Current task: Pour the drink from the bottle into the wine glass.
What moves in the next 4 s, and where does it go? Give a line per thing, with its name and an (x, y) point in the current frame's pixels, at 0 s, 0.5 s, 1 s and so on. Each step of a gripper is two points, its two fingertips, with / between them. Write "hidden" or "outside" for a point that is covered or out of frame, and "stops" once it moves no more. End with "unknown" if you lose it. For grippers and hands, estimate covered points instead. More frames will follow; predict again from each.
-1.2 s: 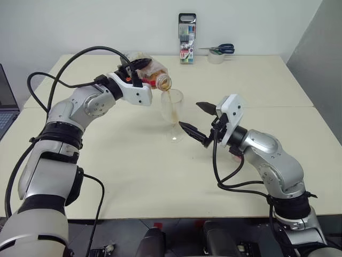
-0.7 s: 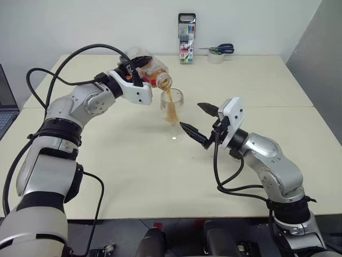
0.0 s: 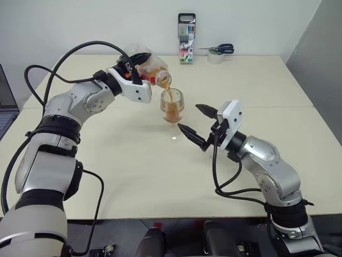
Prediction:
clear plastic drink bottle with red label: (145, 65) (145, 62) (145, 59) (143, 59) (133, 66) (123, 73) (101, 108) (99, 115) (101, 113)
left gripper: (151, 54)/(143, 76) (151, 51)/(142, 73) (151, 48)/(142, 70) (148, 49)/(141, 70) (130, 59)/(136, 74) (112, 70)/(130, 77) (90, 108)/(110, 108) (89, 116)/(108, 114) (89, 112)/(117, 114)
right gripper: (196, 105)/(177, 124) (193, 108)/(174, 126) (192, 108)/(174, 127) (191, 108)/(174, 127) (189, 108)/(172, 129) (186, 108)/(170, 131) (177, 114)/(165, 142) (173, 117)/(162, 144) (173, 117)/(162, 144)

